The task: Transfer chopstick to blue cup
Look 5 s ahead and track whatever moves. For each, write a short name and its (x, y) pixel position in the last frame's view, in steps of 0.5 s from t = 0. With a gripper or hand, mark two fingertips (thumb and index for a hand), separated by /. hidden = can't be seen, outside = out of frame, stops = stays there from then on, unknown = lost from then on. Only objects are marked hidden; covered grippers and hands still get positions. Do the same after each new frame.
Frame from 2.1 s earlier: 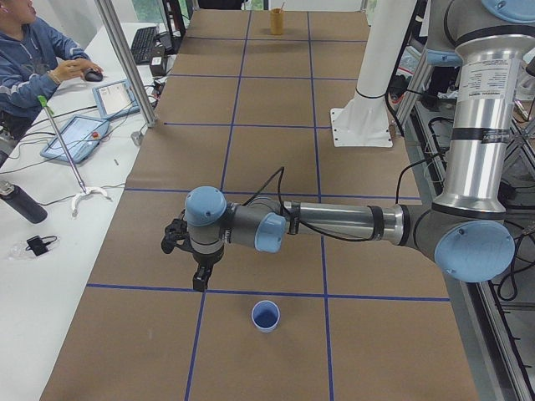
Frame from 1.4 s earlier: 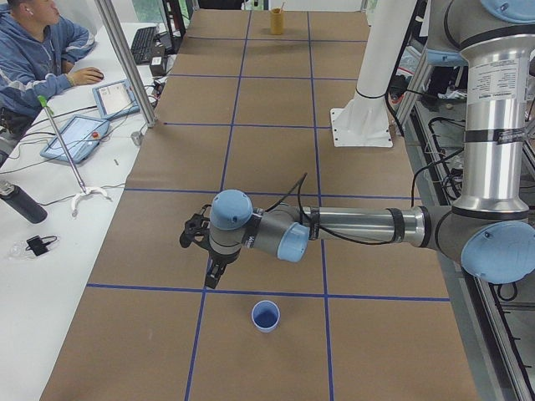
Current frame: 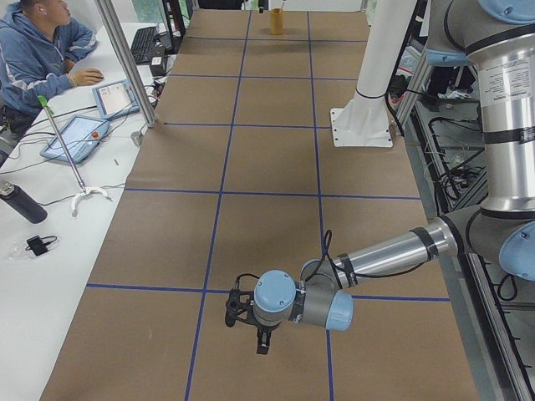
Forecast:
blue cup: hidden hidden hidden hidden hidden hidden hidden hidden (240, 106) (247, 112) (252, 115)
robot's left gripper: (261, 344)/(265, 312) (270, 350)/(273, 318) (266, 349)/(269, 319) (264, 341)/(265, 325) (260, 299)/(260, 298) (234, 222)/(234, 221) (237, 165)/(237, 164) (239, 118)/(238, 117) (237, 106)/(237, 106) (248, 113)/(248, 112) (253, 116)/(253, 115)

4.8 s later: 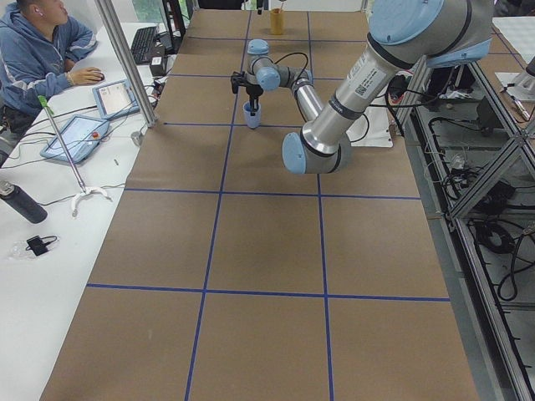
hand on the left: (94, 71)/(104, 74) (91, 70)/(102, 73) (86, 58)/(94, 59) (80, 39)/(82, 38) (73, 20)/(71, 16) (68, 9)/(63, 3) (64, 7)/(59, 1) (71, 23)/(70, 20) (81, 45)/(86, 45) (91, 67)/(101, 70) (92, 69)/(103, 73)
robot's left gripper: (252, 115)/(252, 115) (253, 115)/(253, 114) (254, 113)/(253, 105) (254, 111)/(253, 96) (251, 116)/(249, 101) (249, 121)/(247, 106) stops
robot's right gripper: (260, 14)/(258, 9) (260, 15)/(258, 10) (260, 15)/(258, 10) (259, 14)/(258, 8) (262, 4)/outside (275, 3)/outside (279, 2)/outside (280, 1)/outside (278, 4)/outside (279, 7)/(286, 1) (281, 8)/(286, 3)

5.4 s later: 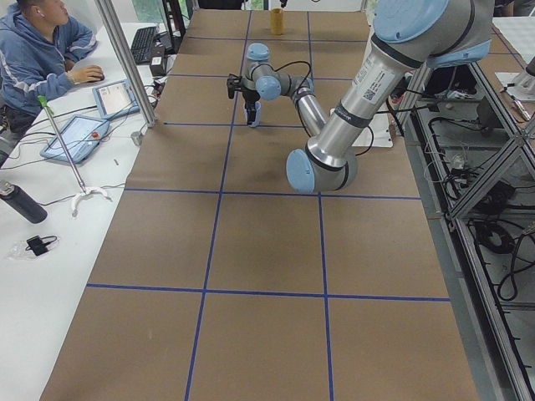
pink chopstick: (278, 16) (278, 16) (279, 14) (279, 11) hidden hidden hidden hidden (247, 45) (252, 59) (252, 71)
robot's left gripper: (249, 125)/(247, 110) (249, 125)/(247, 110) (250, 125)/(248, 110) (250, 126)/(248, 111) (250, 126)/(248, 111) (249, 126)/(247, 111) (241, 135)/(241, 119) (230, 151)/(232, 134) (223, 167)/(227, 149) (222, 170)/(227, 152) (224, 175)/(228, 157)
robot's right gripper: (282, 8)/(285, 5) (282, 6)/(283, 5) (282, 2)/(283, 1) outside outside outside outside (248, 5)/(248, 5) (251, 24)/(252, 24) (257, 38)/(258, 38) (254, 53)/(255, 53)

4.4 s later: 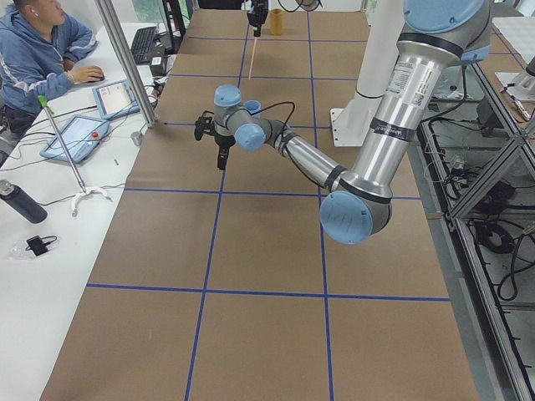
pink chopstick: (252, 57) (252, 69) (252, 80) (254, 87) (255, 94) (257, 100) stops
robot's left gripper: (222, 169)/(226, 151) (224, 175)/(228, 156) (224, 175)/(228, 157) (224, 175)/(228, 157) (224, 175)/(228, 156) (224, 174)/(228, 156) (218, 176)/(223, 158) (203, 194)/(212, 175) (192, 216)/(203, 194) (192, 220)/(202, 196) (198, 233)/(208, 209)
robot's right gripper: (257, 34)/(258, 34) (254, 52)/(255, 52) (255, 59)/(256, 58) (255, 66)/(256, 66) (255, 70)/(257, 69) (248, 62)/(258, 59) (240, 34)/(251, 32) (240, 28)/(246, 22) (243, 25)/(245, 18) (243, 23)/(245, 17) (243, 20)/(244, 14)

